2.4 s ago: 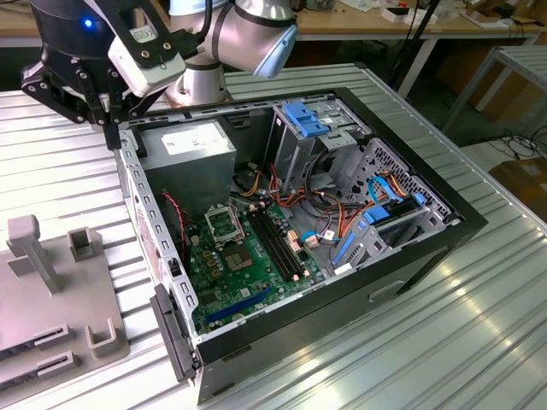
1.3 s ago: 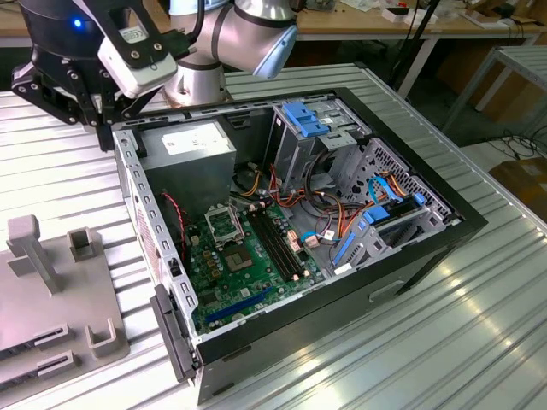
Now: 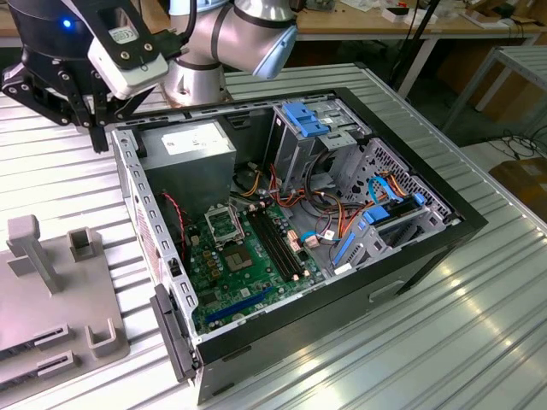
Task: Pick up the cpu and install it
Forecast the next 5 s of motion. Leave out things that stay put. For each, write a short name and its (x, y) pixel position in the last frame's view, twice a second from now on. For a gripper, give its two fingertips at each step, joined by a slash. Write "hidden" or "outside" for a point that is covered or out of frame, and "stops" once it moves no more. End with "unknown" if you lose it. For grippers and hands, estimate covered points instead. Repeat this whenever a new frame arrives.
gripper: (101, 146)/(100, 146) (98, 146)/(97, 146) (95, 147)/(94, 147) (89, 148)/(88, 148) (76, 151)/(75, 151) (67, 153)/(66, 154) (66, 154)/(65, 154) (66, 154)/(65, 154) (66, 154)/(65, 154) (46, 157)/(45, 157) (44, 157)/(43, 157)

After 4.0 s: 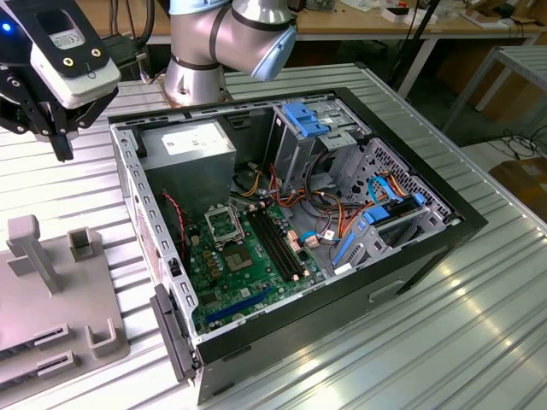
gripper: (66, 154)/(65, 154) (46, 157)/(45, 157) (44, 157)/(43, 157) (44, 157)/(43, 157) (40, 158)/(40, 158) (36, 158)/(35, 158) (32, 159)/(31, 159) (25, 160)/(25, 160) (21, 161)/(20, 161) (17, 161)/(16, 161) (13, 162)/(12, 162)

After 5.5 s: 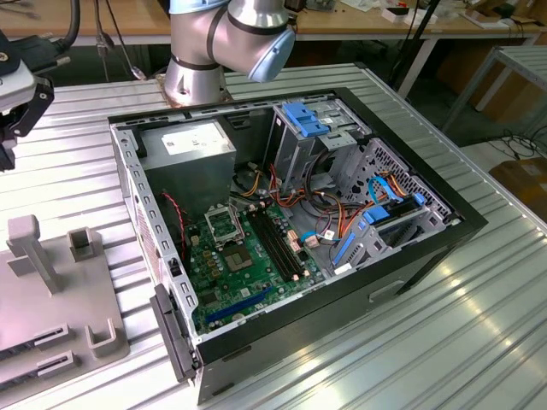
gripper: (8, 163)/(7, 163) (3, 163)/(3, 164) outside outside outside outside outside outside outside outside outside

